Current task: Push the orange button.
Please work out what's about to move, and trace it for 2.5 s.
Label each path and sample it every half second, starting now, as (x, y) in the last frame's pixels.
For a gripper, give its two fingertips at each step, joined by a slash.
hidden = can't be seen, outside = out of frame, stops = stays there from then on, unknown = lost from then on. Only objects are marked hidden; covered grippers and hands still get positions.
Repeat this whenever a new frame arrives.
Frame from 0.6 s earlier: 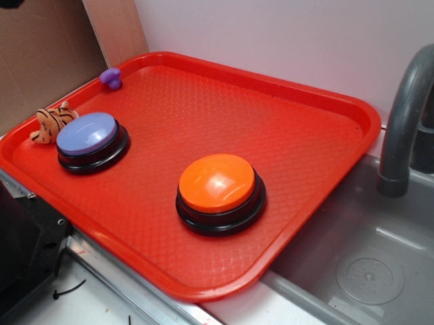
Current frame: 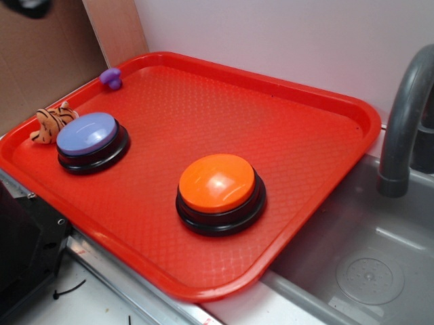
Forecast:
robot's right gripper: (36, 6)/(66, 23) (229, 80)/(245, 125) (213, 153)/(222, 198) (199, 170)/(203, 214) (193, 117)/(199, 155) (185, 104)/(196, 137)

